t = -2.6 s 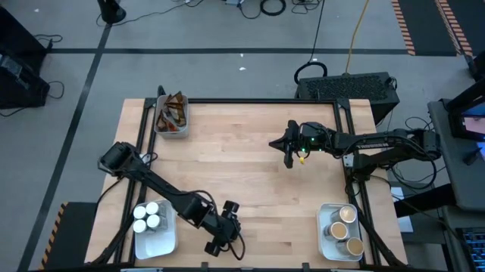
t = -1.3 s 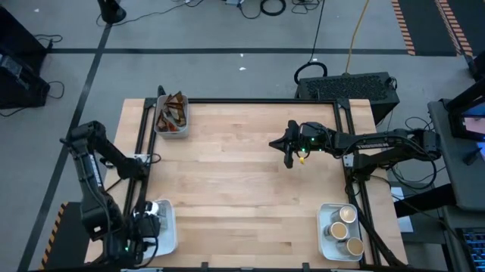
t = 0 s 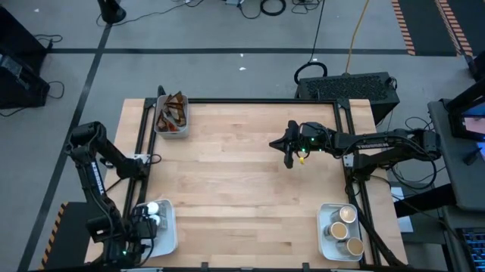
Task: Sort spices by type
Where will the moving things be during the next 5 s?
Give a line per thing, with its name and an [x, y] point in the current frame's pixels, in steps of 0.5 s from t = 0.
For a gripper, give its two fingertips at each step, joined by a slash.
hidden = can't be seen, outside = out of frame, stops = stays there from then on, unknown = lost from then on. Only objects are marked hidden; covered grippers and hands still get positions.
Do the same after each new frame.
robot's left gripper: [151, 232]/[149, 248] [151, 232]/[149, 247] [146, 233]/[144, 248] [150, 235]/[147, 250] [147, 250]/[147, 251] [145, 248]/[145, 248] [151, 242]/[151, 243] [144, 242]/[143, 242] [145, 237]/[145, 238] [150, 236]/[150, 237] [195, 218]/[195, 218]

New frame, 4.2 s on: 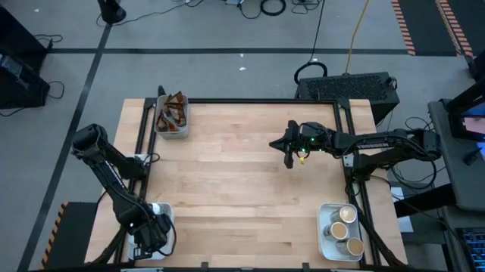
robot's left gripper: [145, 239]/[145, 239] [166, 230]/[165, 230] [214, 211]/[214, 211] [239, 187]/[239, 187] [227, 153]/[226, 154] [210, 136]/[210, 136] [200, 141]/[200, 141] [199, 140]/[199, 140] [194, 136]/[194, 136] [188, 131]/[188, 131] [185, 128]/[186, 129]
robot's right gripper: [269, 144]/[269, 144] [269, 144]/[269, 144] [268, 144]/[268, 144] [267, 146]/[267, 146] [265, 137]/[265, 137] [264, 130]/[264, 130] [275, 137]/[275, 137] [294, 131]/[294, 131] [306, 135]/[306, 135] stops

